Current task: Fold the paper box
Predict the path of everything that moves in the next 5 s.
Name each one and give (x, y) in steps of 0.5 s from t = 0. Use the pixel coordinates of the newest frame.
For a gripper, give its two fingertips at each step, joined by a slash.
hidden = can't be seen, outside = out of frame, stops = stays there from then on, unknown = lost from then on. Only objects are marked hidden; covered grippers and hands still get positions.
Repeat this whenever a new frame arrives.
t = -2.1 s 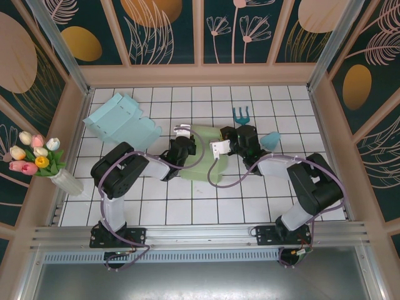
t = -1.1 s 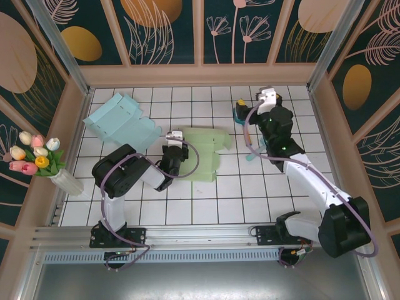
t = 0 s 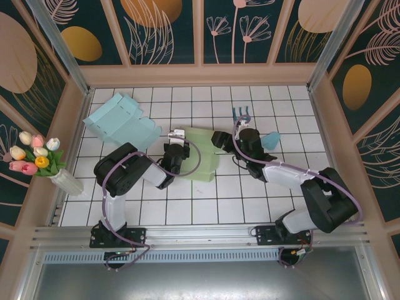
robot's right gripper: (214, 134)/(226, 138) (209, 141)/(222, 143) (212, 137)/(225, 138) (218, 130)/(228, 133) (220, 131)/(228, 133) (225, 131)/(231, 133) (223, 134)/(227, 135) (215, 134)/(219, 136) (218, 136)/(224, 138) (220, 142)/(228, 145) (214, 143)/(220, 144)

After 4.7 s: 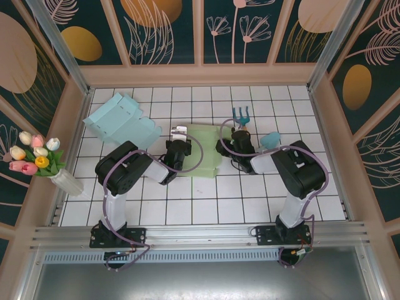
robot's right gripper: (219, 143)/(225, 145) (210, 142)/(215, 143) (207, 142)/(212, 142) (214, 142)/(220, 143) (237, 137)/(245, 138) (239, 142)/(247, 143) (233, 141)/(241, 141) (227, 141)/(234, 141) (222, 140)/(229, 140) (218, 141)/(227, 140) (216, 140)/(226, 138)

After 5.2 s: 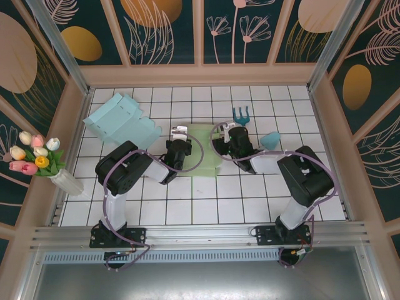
robot's right gripper: (214, 141)/(223, 138) (210, 141)/(218, 139) (210, 139)/(218, 137) (215, 136)/(221, 135) (222, 131)/(229, 131) (223, 131)/(230, 131) (216, 135)/(225, 135) (216, 134)/(227, 134) (224, 123)/(234, 124) (220, 123)/(230, 125) (221, 123)/(231, 125)

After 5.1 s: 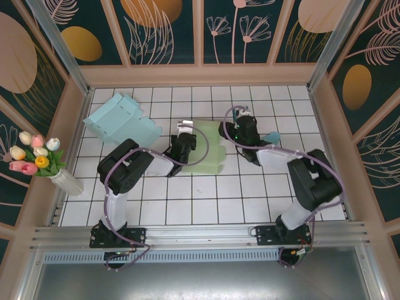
green paper box: (204, 147) (201, 149) (197, 151) (179, 157) (181, 152) (188, 150) stops
robot's left gripper: (185, 129)/(186, 129) (188, 136)/(190, 137) (191, 140)/(192, 140) (188, 131)/(188, 132) (203, 138)/(202, 139) (214, 131)/(209, 139) (199, 123)/(204, 129) (163, 148)/(175, 149) (162, 151)/(173, 151) (166, 154)/(174, 154) (169, 153)/(169, 153)
robot's right gripper: (223, 124)/(233, 126) (242, 127)/(253, 130) (237, 138)/(248, 140) (250, 145)/(261, 146) (255, 146)/(266, 148) (259, 145)/(270, 148) (255, 147)/(267, 151) (233, 146)/(246, 147) (219, 138)/(231, 137) (216, 139)/(228, 137) (206, 138)/(215, 133)

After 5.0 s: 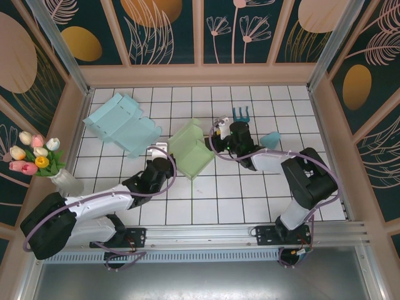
green paper box: (191, 149) (193, 149) (194, 149) (194, 146) (195, 143) (199, 145) (202, 147) (203, 146) (203, 144) (202, 142) (201, 146)
robot's left gripper: (169, 153)/(169, 153) (171, 153)/(171, 153) (173, 152)/(173, 152) (172, 142)/(172, 142) (177, 133)/(177, 134) (182, 138)/(183, 138) (184, 139)/(184, 139) (184, 139)/(184, 139) (181, 129)/(181, 130) (183, 131)/(183, 131) (182, 140)/(182, 140)
robot's right gripper: (206, 138)/(215, 133) (203, 135)/(209, 131) (202, 134)/(207, 131) (203, 135)/(204, 135) (208, 134)/(214, 132) (217, 135)/(224, 134) (217, 140)/(222, 139) (219, 139)/(220, 139) (215, 140)/(216, 140) (219, 137)/(219, 137) (219, 142)/(219, 142)

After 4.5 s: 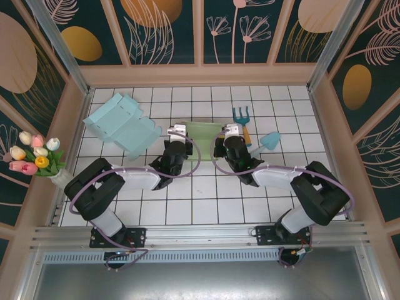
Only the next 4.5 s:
green paper box: (202, 142) (201, 146) (200, 150) (198, 154) (196, 154) (197, 154) (200, 154) stops
robot's left gripper: (183, 131)/(183, 131) (182, 140)/(182, 140) (182, 144)/(183, 143) (182, 149)/(182, 149) (180, 151)/(180, 151) (179, 152)/(179, 152) (182, 152)/(182, 152) (184, 152)/(185, 152) (177, 155)/(185, 155) (166, 156)/(175, 157)
robot's right gripper: (219, 137)/(219, 137) (219, 143)/(219, 142) (219, 147)/(220, 147) (217, 153)/(218, 153) (216, 163)/(222, 162) (219, 160)/(229, 159) (222, 136)/(234, 137) (214, 144)/(226, 145) stops

